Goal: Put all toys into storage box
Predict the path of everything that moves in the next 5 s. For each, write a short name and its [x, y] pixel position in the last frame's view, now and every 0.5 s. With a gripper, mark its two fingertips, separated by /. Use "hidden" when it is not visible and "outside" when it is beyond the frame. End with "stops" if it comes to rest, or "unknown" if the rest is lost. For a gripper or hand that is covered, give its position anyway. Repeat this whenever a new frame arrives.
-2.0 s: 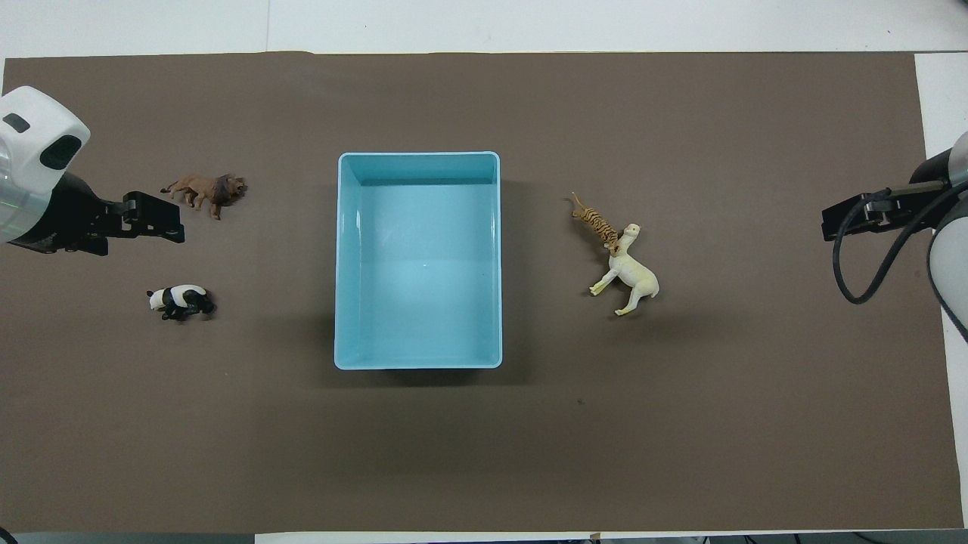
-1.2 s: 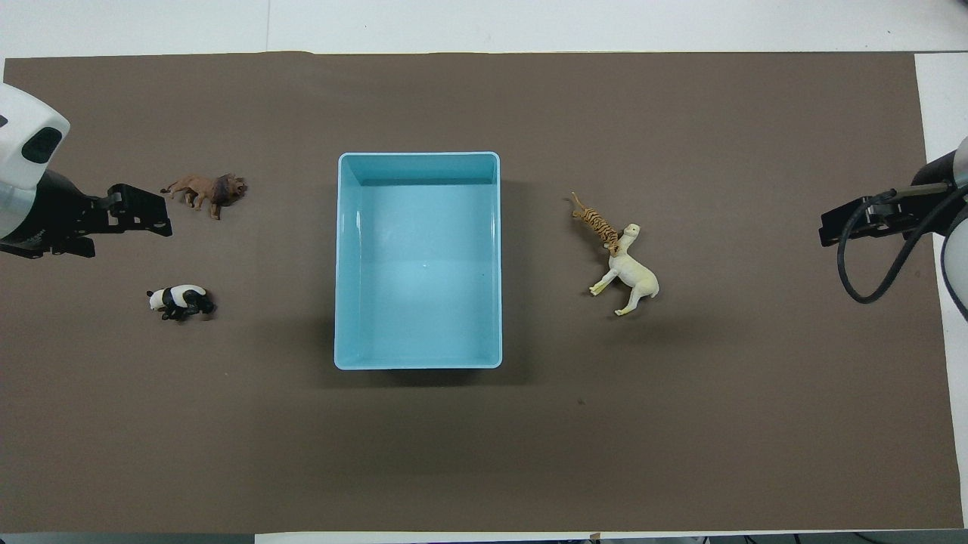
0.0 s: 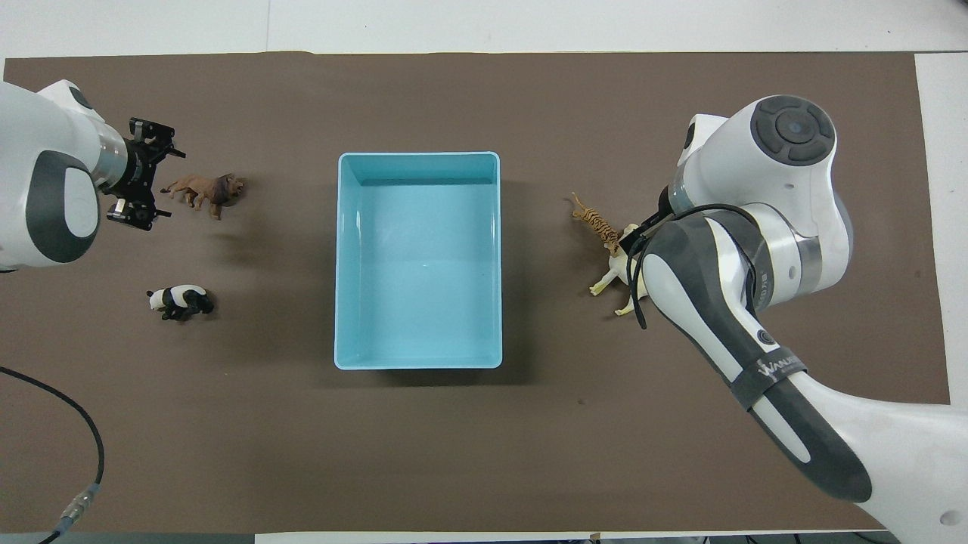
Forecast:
brown toy lion: [207, 192] [207, 192] [207, 192] [209, 192] [209, 195] [199, 175] [273, 183] [384, 225] [431, 267] hidden [455, 326]
cream toy llama: [628, 274] [628, 274] [628, 274] [628, 274] [628, 273] [629, 271] [636, 247] [607, 229] [534, 241] [450, 251] [419, 234]
robot's left gripper: [175, 156]/[162, 210] [197, 166]/[192, 218] [202, 173]/[197, 224] [203, 173]/[199, 223] [206, 186]/[204, 215] [193, 173]/[191, 194] [265, 160]/[259, 185] [414, 220]/[399, 253] [337, 207]/[307, 265] [191, 224]/[164, 282] [141, 249]/[139, 306]
robot's right gripper: [678, 212]/[632, 242] [671, 240]/[626, 271] [660, 250]/[618, 281] [659, 263]/[620, 297] [648, 265]/[614, 296] [640, 273]/[621, 290] [664, 245]/[640, 262] [621, 239]/[591, 247] [583, 245]/[552, 250] [467, 259]/[436, 264] [465, 251]/[418, 258]

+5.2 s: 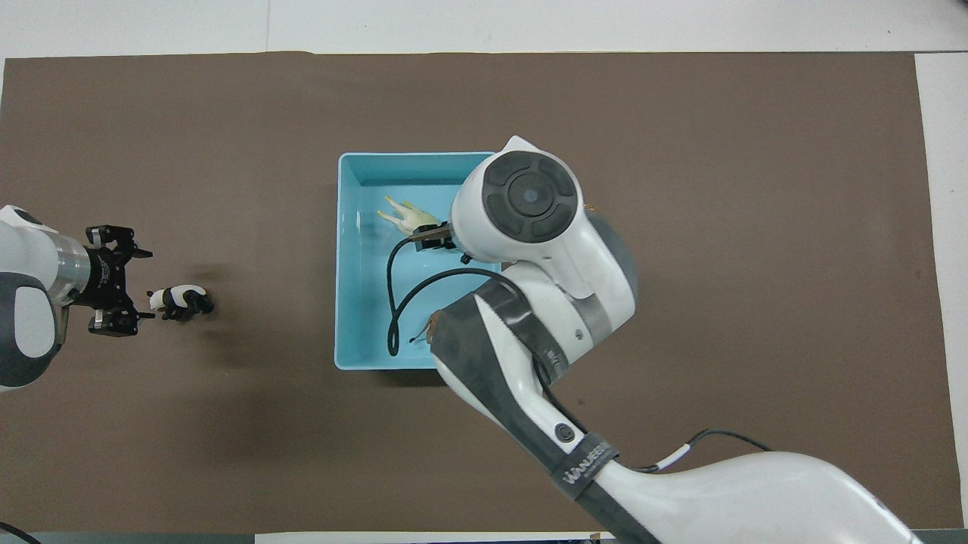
toy panda: [181, 301] [181, 301] [181, 301] [181, 301] [181, 301] [177, 300] [172, 285] [193, 237] [328, 232] [418, 268] [442, 293]
cream toy llama: [417, 224] [401, 240] [395, 245] stops
orange toy tiger: hidden [593, 222] [593, 222] [593, 222] [596, 220] [560, 223] [464, 238] [446, 252] stops
robot's left gripper: [143, 256]/[146, 312] [160, 270]/[169, 323] [166, 276]/[177, 328] [166, 278]/[179, 328] [172, 285]/[183, 329] [180, 300]/[183, 311] [170, 289]/[171, 294] [189, 239]/[190, 244] [335, 223]/[335, 234] [397, 223]/[392, 271] [360, 207]/[347, 270]
robot's right gripper: [505, 225]/[443, 236] [611, 173]/[560, 206] [609, 204]/[568, 239] [606, 209]/[570, 242] [597, 223]/[586, 233] [599, 199]/[586, 209] [463, 240]/[446, 246] [505, 203]/[459, 219] [728, 154]/[661, 172] [883, 215]/[804, 226] [859, 225]/[785, 233]

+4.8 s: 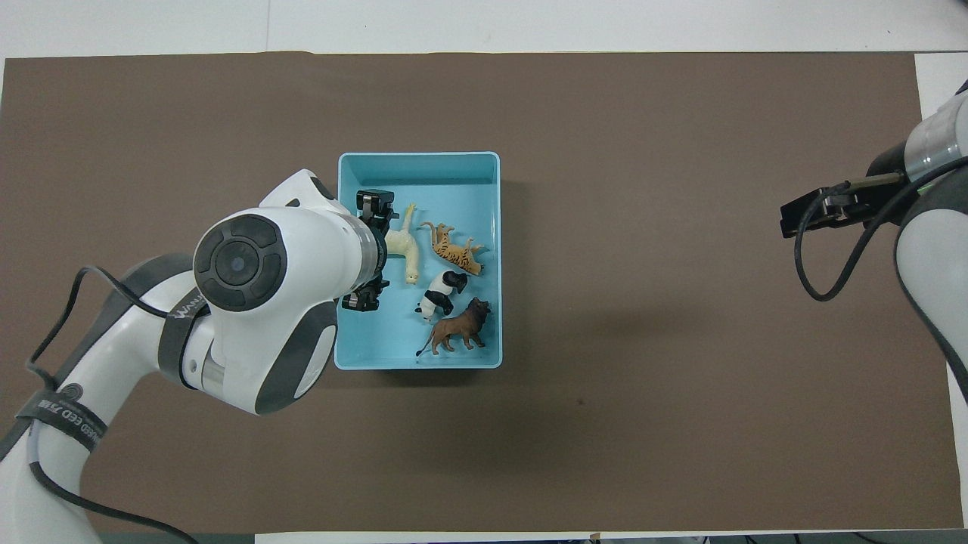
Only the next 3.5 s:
robot's left gripper: [390, 216]/[382, 277] [301, 207]/[277, 271] [190, 220]/[133, 266] [143, 224]/[71, 251] [145, 245]/[71, 258] [152, 247]/[79, 258] [156, 247]/[83, 258] [161, 247]/[88, 257]
robot's right gripper: [863, 218]/[788, 227] [885, 227]/[810, 232] [900, 225]/[822, 233] stops

